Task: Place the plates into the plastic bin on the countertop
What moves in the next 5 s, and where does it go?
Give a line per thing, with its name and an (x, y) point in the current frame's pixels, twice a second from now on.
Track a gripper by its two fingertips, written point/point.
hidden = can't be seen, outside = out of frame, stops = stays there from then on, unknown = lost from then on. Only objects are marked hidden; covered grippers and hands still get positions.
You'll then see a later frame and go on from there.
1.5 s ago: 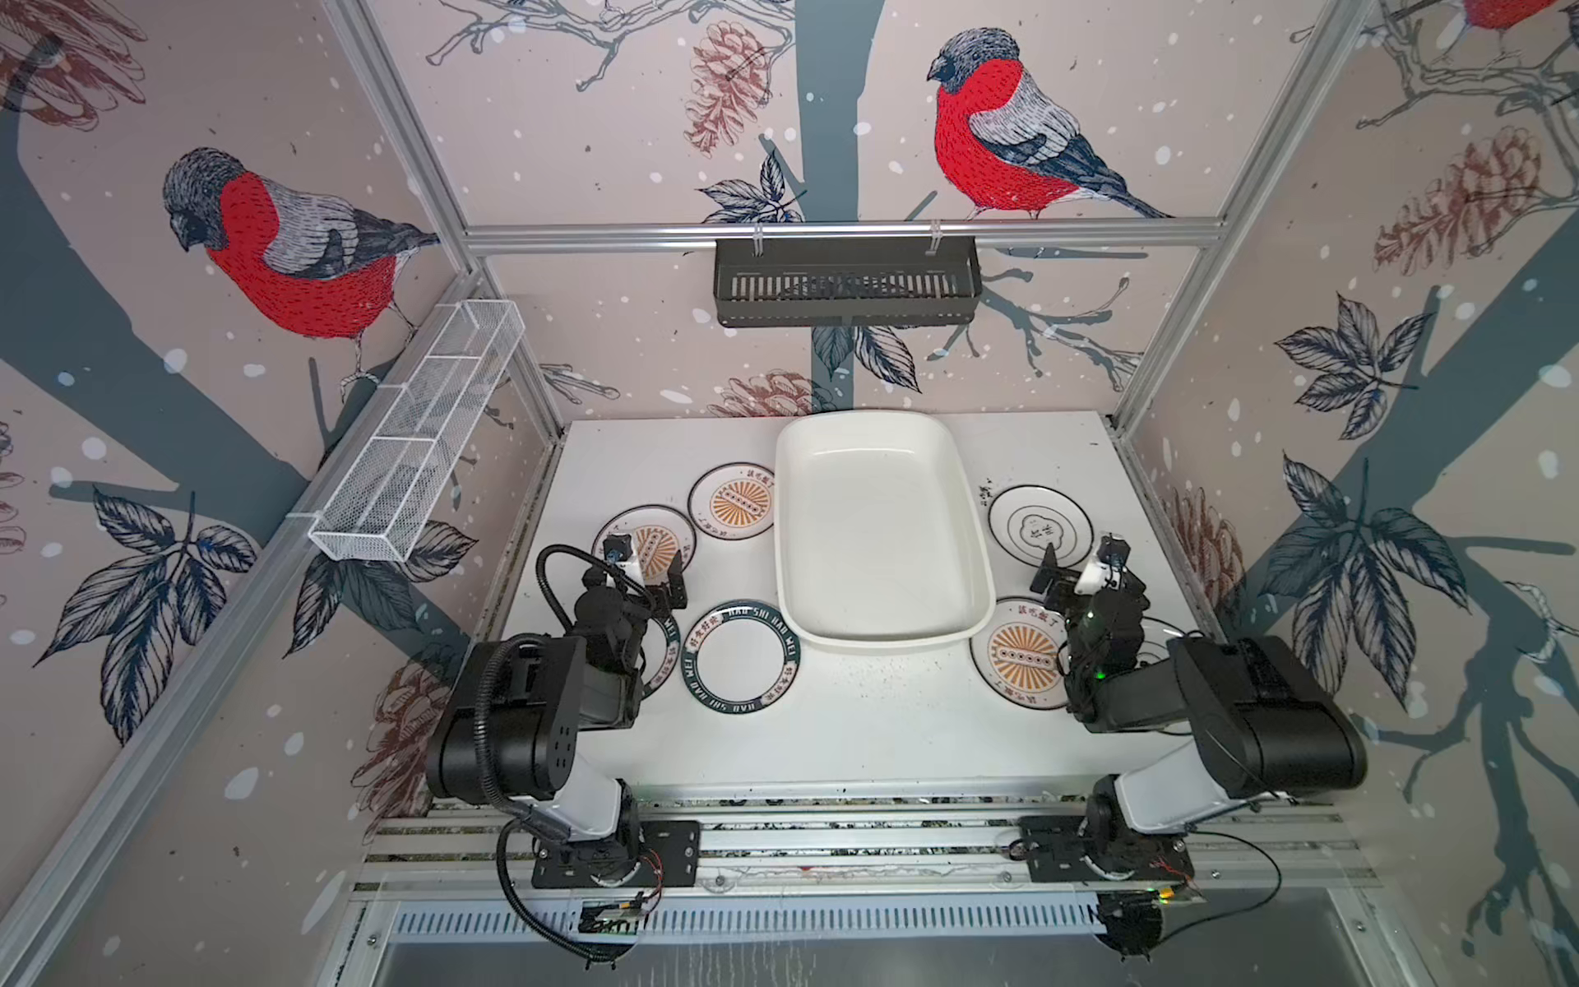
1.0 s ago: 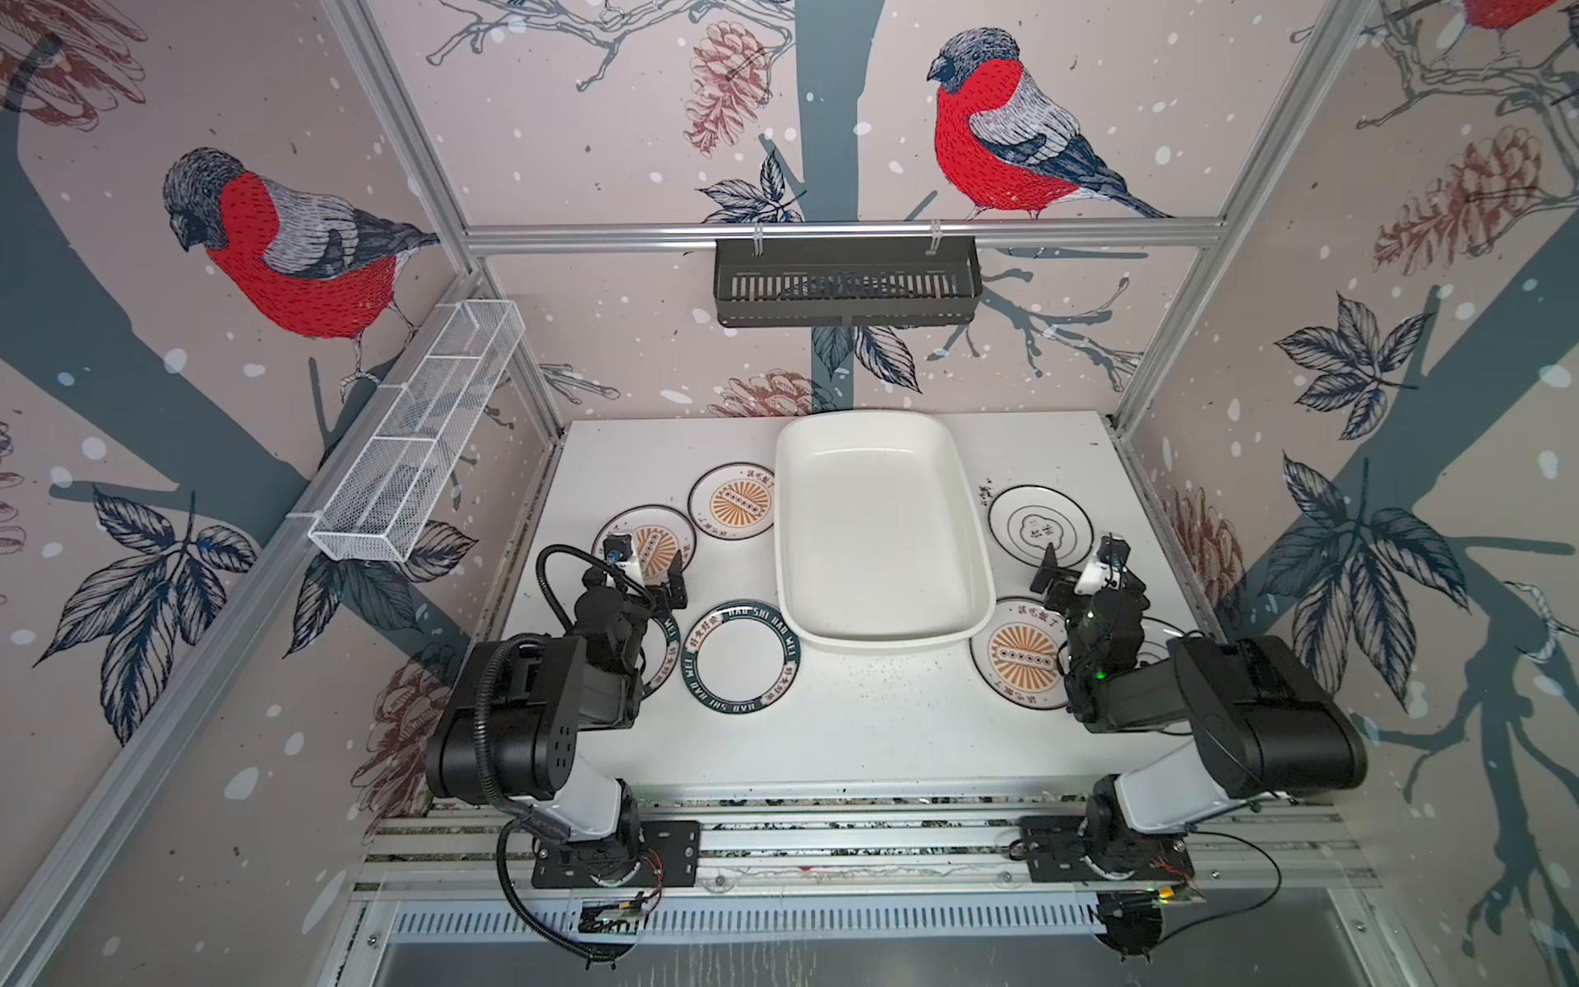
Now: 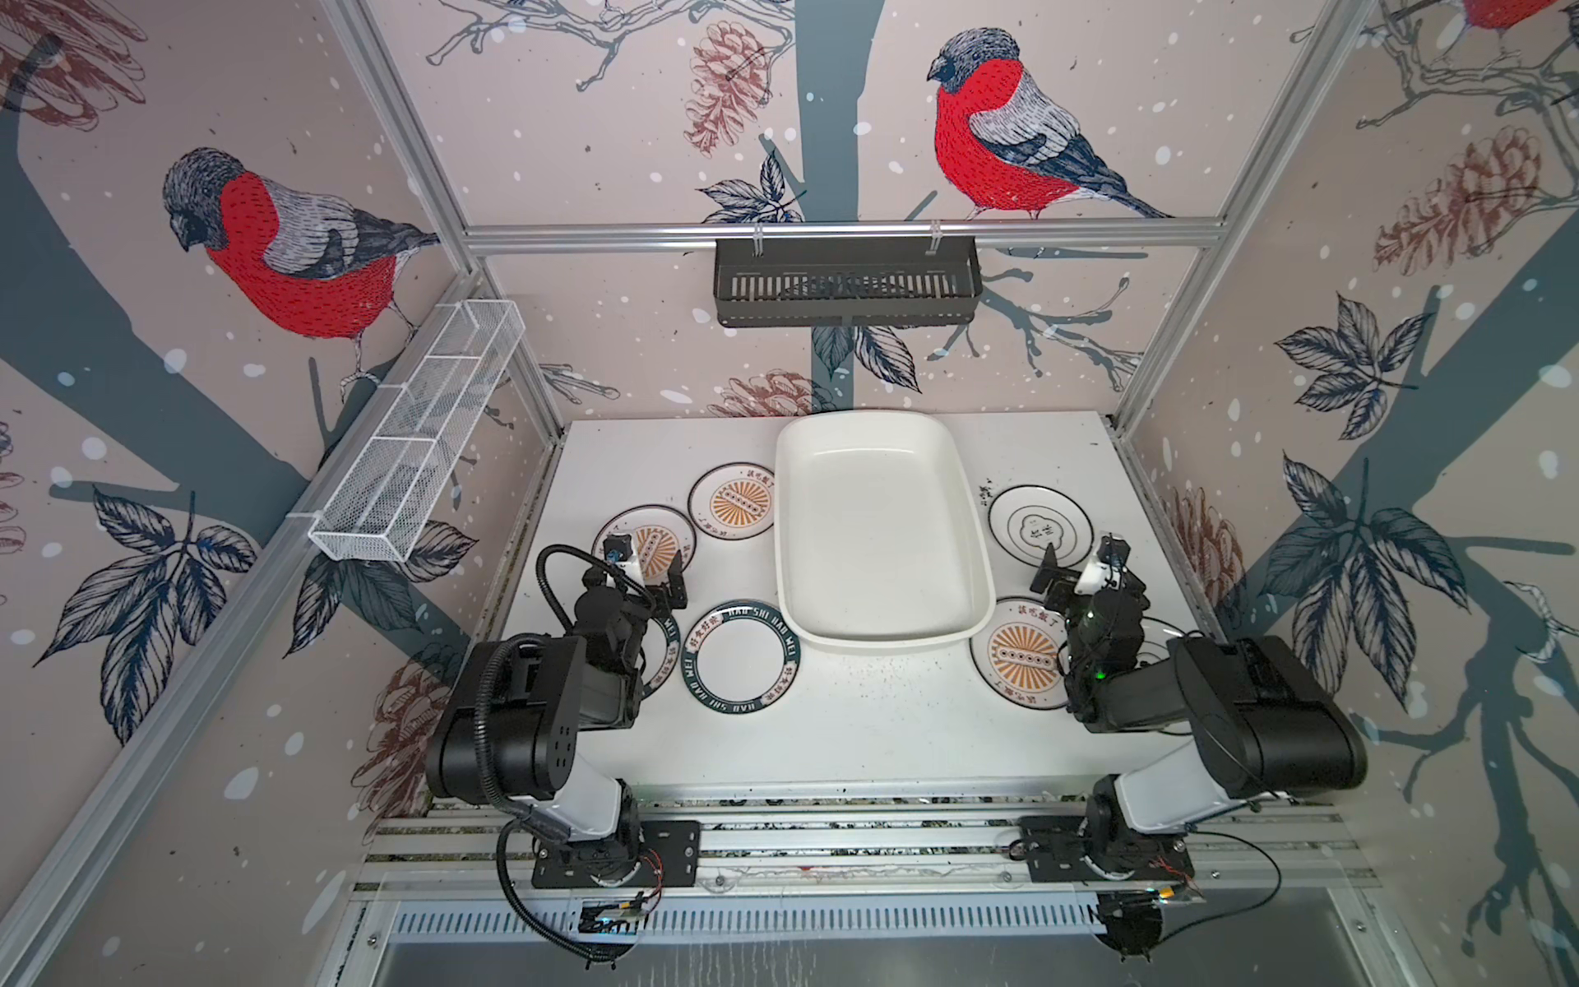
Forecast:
white plate with black rim: (1039, 526) (1039, 526) (1039, 526) (1039, 526) (1039, 526) (1039, 526) (1039, 526) (1037, 526) (1034, 524) (1034, 513) (1046, 485)
robot's left gripper: (617, 554)/(676, 553) (620, 544)/(681, 548) (628, 512)/(688, 523) (631, 498)/(690, 512) (634, 481)/(691, 499) (657, 492)/(710, 513) (688, 506)/(736, 532) stops
robot's right gripper: (1051, 544)/(1112, 558) (1051, 544)/(1112, 558) (1060, 507)/(1122, 523) (1074, 494)/(1127, 520) (1062, 499)/(1100, 521) (1069, 518)/(1093, 542) (1077, 535)/(1096, 560) (1075, 531)/(1086, 550) (1075, 533)/(1080, 543) (1075, 541)/(1076, 543) (1087, 529)/(1087, 530)

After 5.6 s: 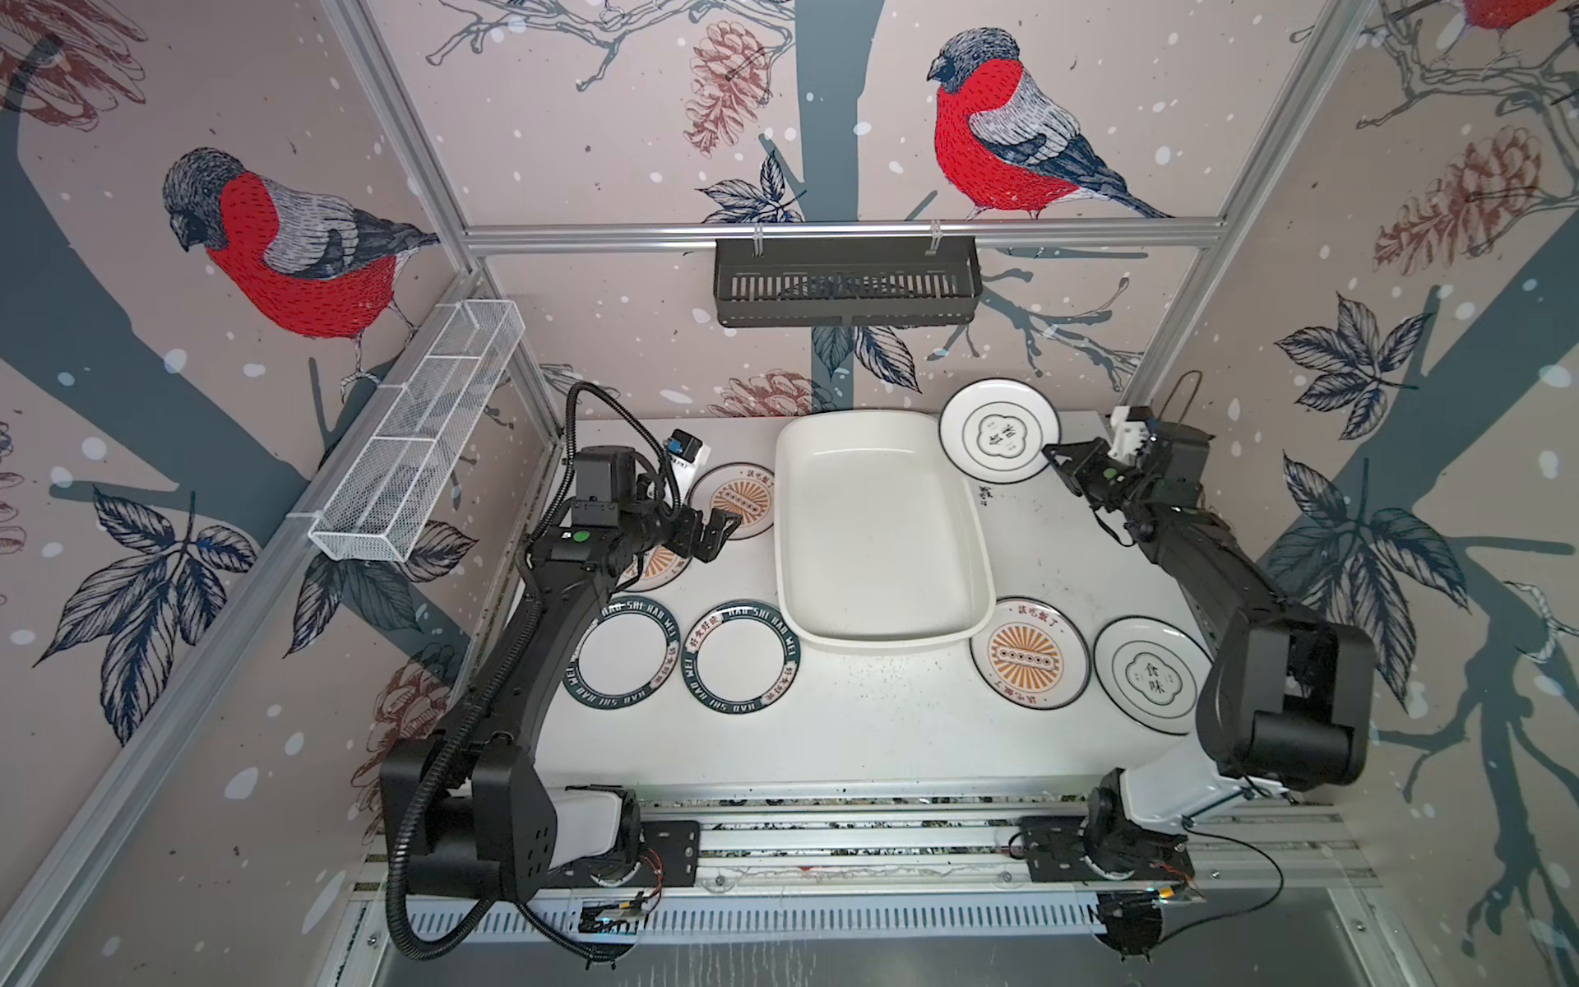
white plate with black rim: (999, 432) (861, 461) (844, 464) (842, 474) stops
robot's left gripper: (688, 491)/(738, 517) (689, 481)/(739, 509) (692, 483)/(742, 512) (699, 486)/(748, 515) (701, 489)/(750, 518) (703, 494)/(750, 526) (719, 495)/(763, 529) (734, 502)/(776, 537) stops
robot's right gripper: (1043, 447)/(1043, 448) (906, 463)/(907, 464) (883, 466)/(884, 467) (880, 477)/(882, 479) (877, 474)/(890, 487) (896, 467)/(918, 480) (1044, 544)/(1070, 570) (1163, 616)/(1187, 659) (1215, 684)/(1232, 732) (1194, 692)/(1210, 738) (1178, 682)/(1194, 722)

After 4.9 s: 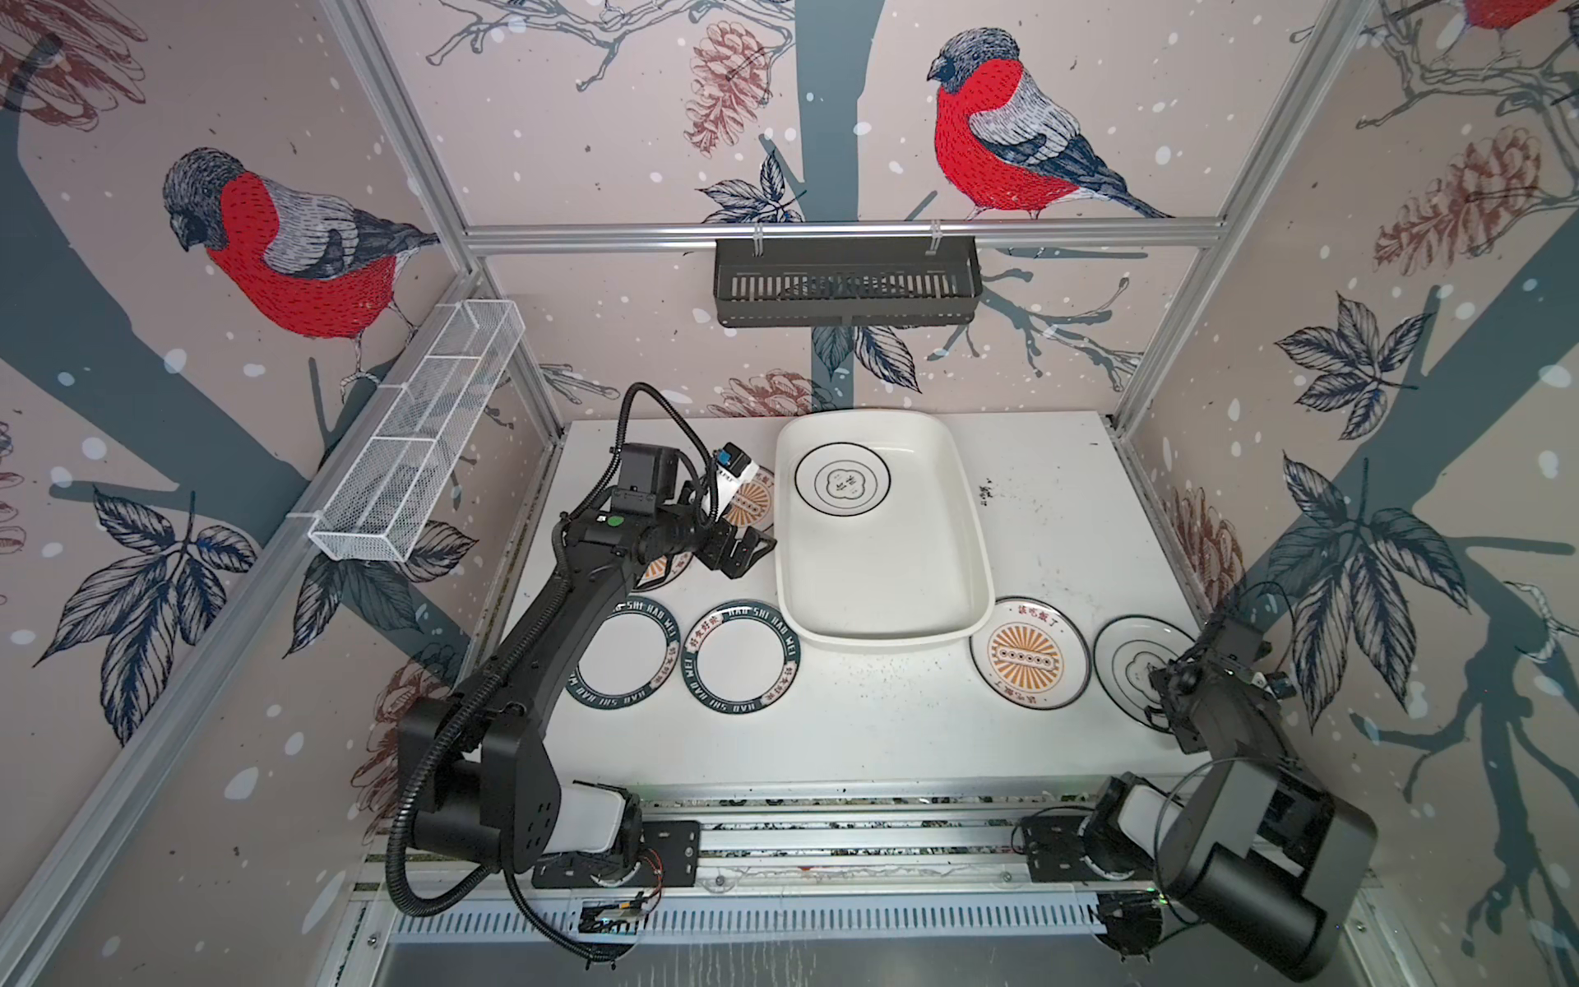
white plate with black rim: (1155, 674) (1145, 646) (1122, 605) (1074, 561) (1063, 547) (1051, 549) (1052, 555) (1067, 548) (1073, 526) (1054, 484) (970, 444)
robot's right gripper: (1177, 686)/(1193, 728) (1171, 657)/(1186, 693) (1143, 621)/(1158, 647) (1097, 584)/(1107, 600) (1088, 577)/(1092, 587) (1085, 586)/(1086, 587) (1087, 590)/(1088, 591) (1105, 579)/(1106, 580) (1111, 555)/(1111, 557) (1094, 511)/(1094, 512) (1012, 463)/(1012, 464)

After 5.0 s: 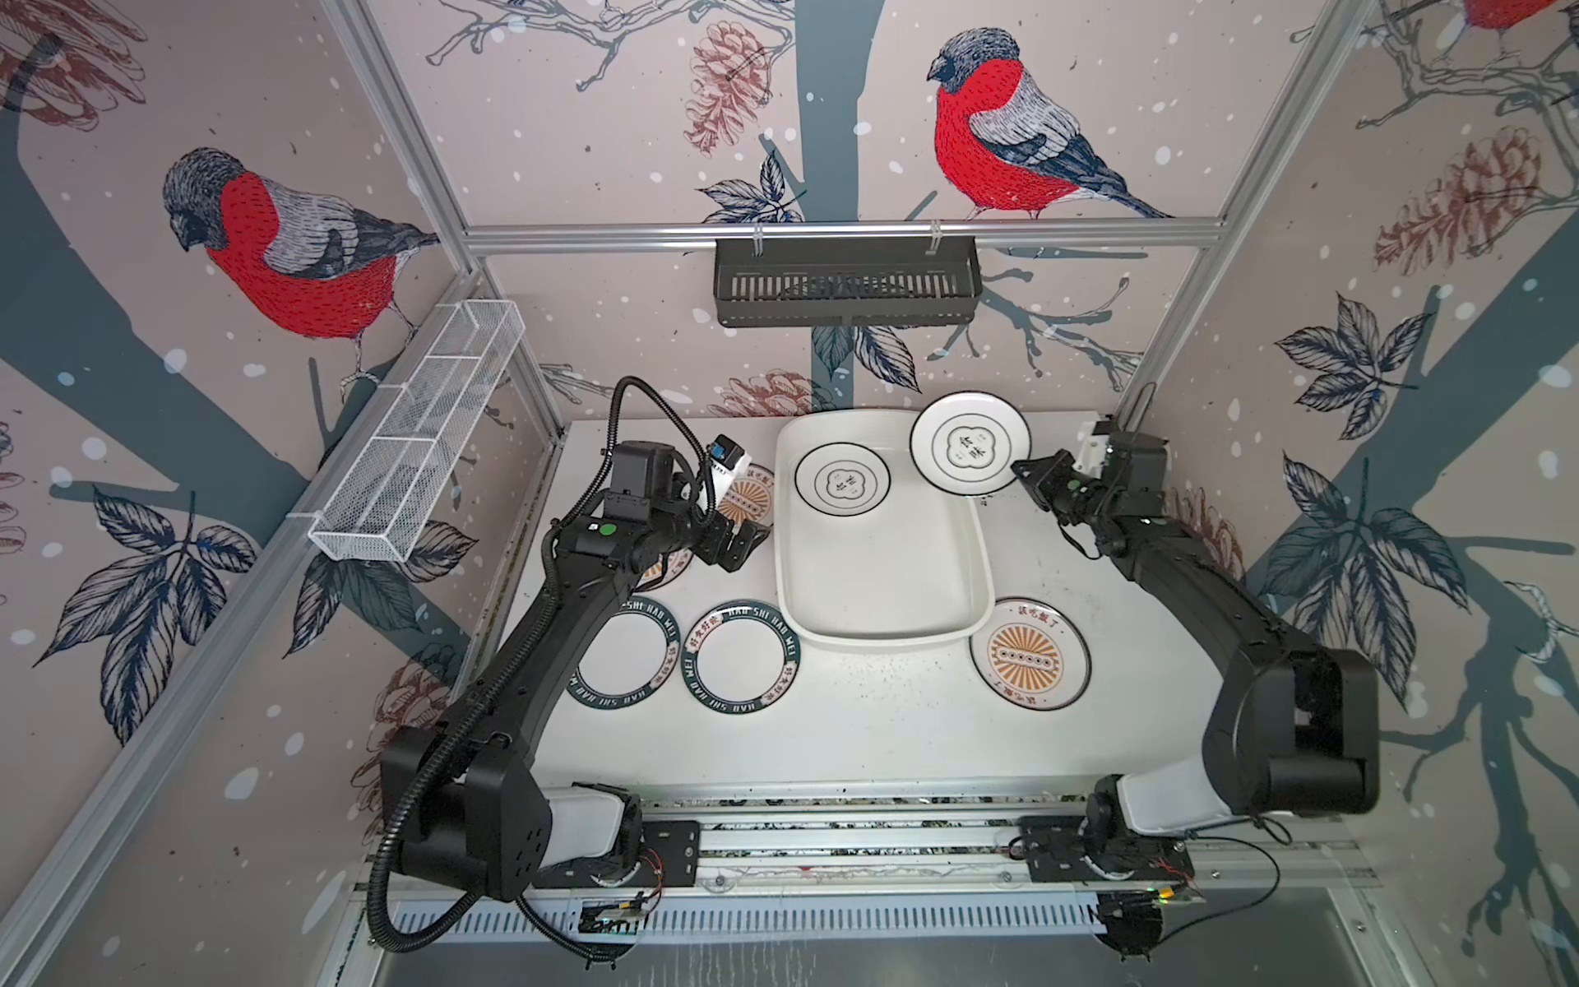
white plate with black rim: (970, 444) (868, 456) (848, 457) (846, 463) (846, 471) stops
robot's right gripper: (1012, 463)/(1013, 464) (912, 465)/(913, 466) (885, 469)/(886, 470) (886, 476)/(887, 477) (884, 474)/(888, 479) (882, 473)/(891, 483) (874, 472)/(885, 482) (881, 467)/(892, 477) (971, 493)/(988, 504) (1009, 637)/(1024, 653) (988, 695)/(1003, 712)

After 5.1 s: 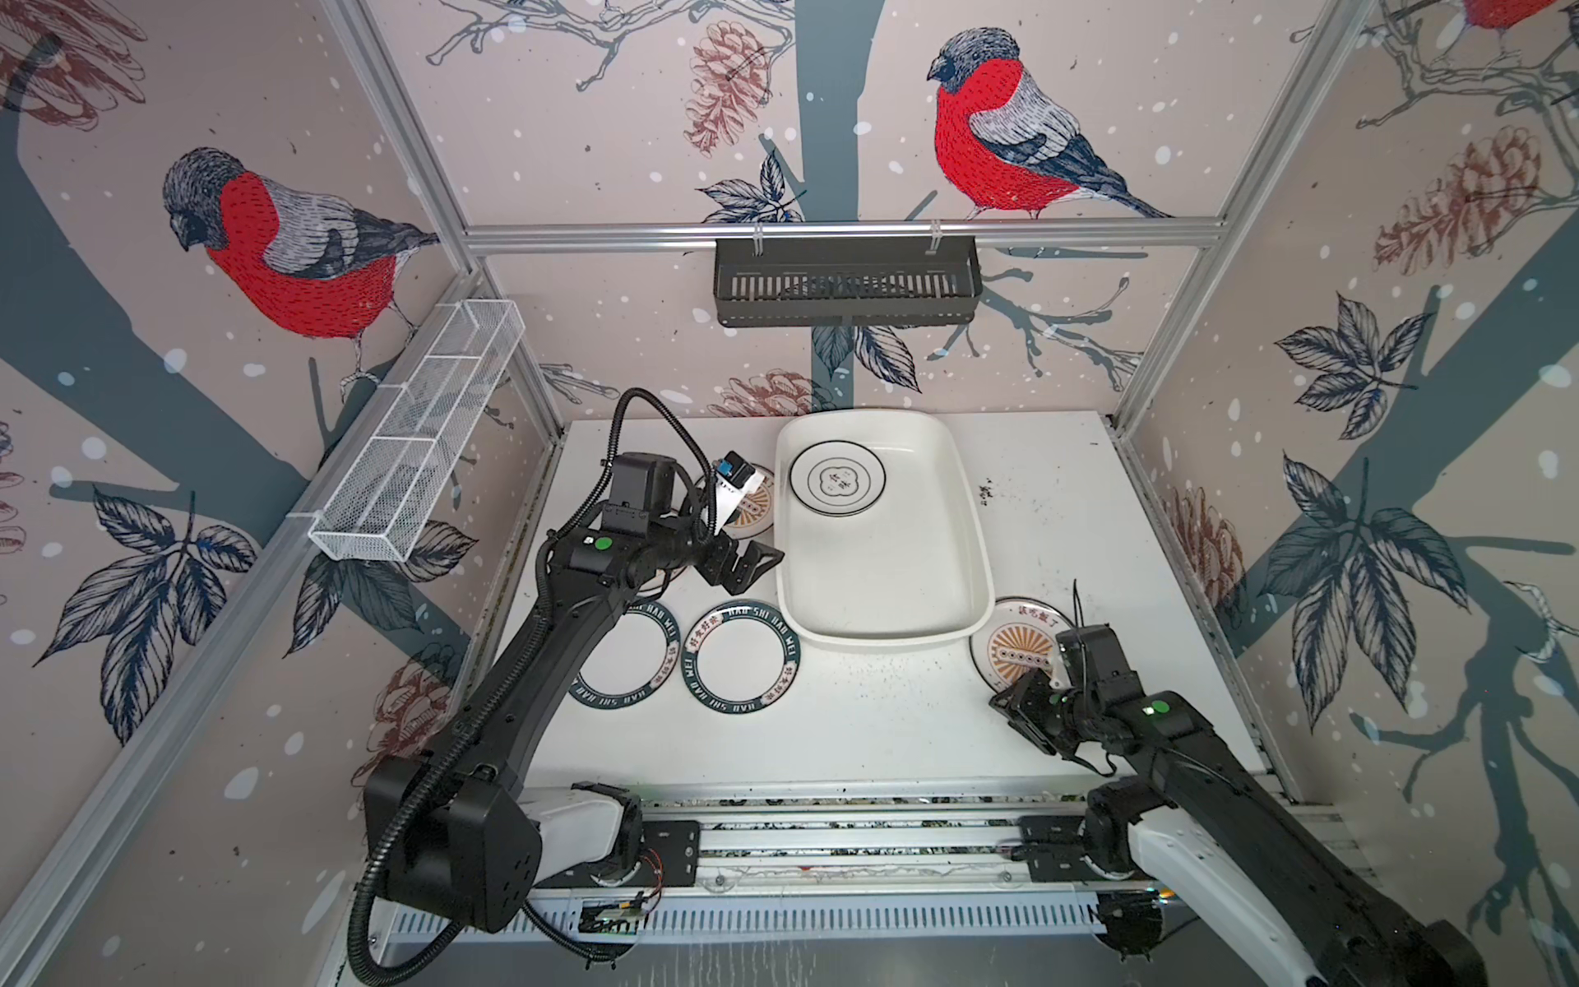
plate with orange sunburst: (1029, 651) (1029, 644) (1034, 612) (1036, 597) (1036, 597) (1036, 597) (1035, 594) (1050, 584) (1078, 526) (995, 479) (905, 460)
robot's right gripper: (986, 697)/(1001, 715) (993, 683)/(1008, 701) (1018, 647)/(1032, 664) (1052, 627)/(1064, 646) (1059, 633)/(1066, 652) (1063, 624)/(1067, 637) (1069, 627)/(1069, 629) (1088, 617)/(1089, 618) (1125, 563)/(1126, 564) (1043, 488)/(1043, 489) (918, 470)/(919, 470)

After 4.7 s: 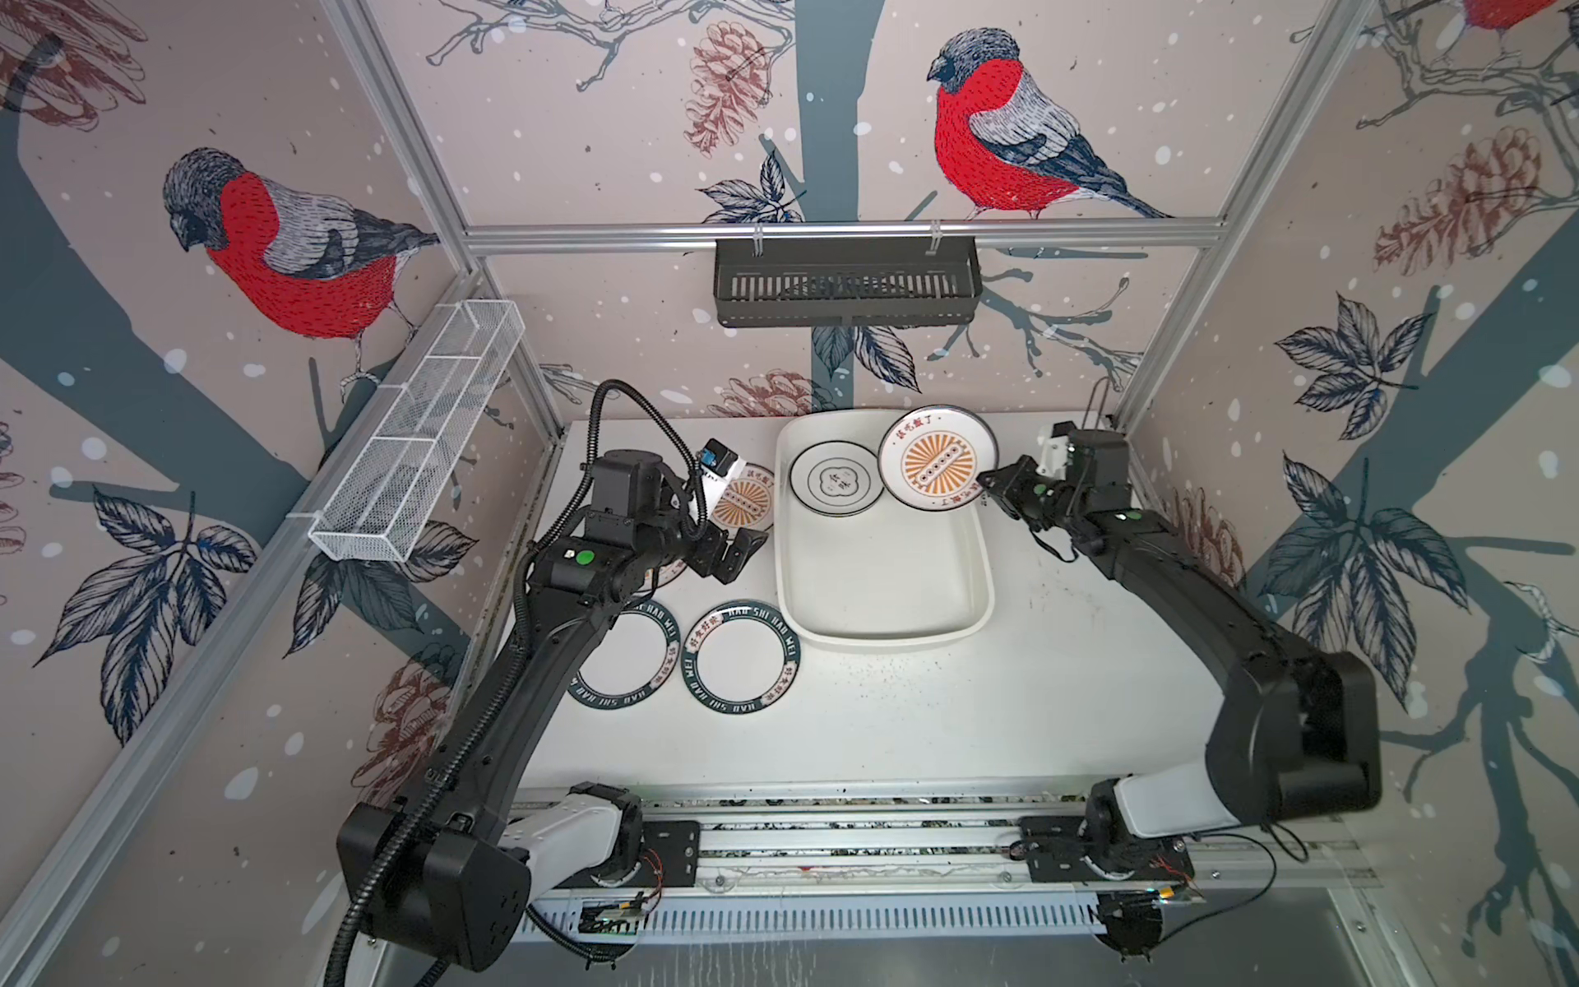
plate with orange sunburst: (938, 459) (876, 461) (847, 463) (842, 470) stops
robot's left gripper: (714, 496)/(764, 535) (721, 497)/(769, 537) (722, 497)/(770, 536) (725, 498)/(772, 538) (726, 498)/(773, 537) (726, 498)/(773, 537) (701, 490)/(755, 518) (671, 460)/(719, 464) (689, 459)/(729, 459) (681, 468)/(716, 468) (681, 479)/(702, 476)
robot's right gripper: (977, 475)/(977, 476) (899, 474)/(900, 475) (882, 470)/(883, 471) (878, 476)/(879, 478) (876, 475)/(882, 481) (875, 474)/(884, 482) (889, 477)/(898, 484) (912, 523)/(921, 528) (912, 554)/(920, 557) stops

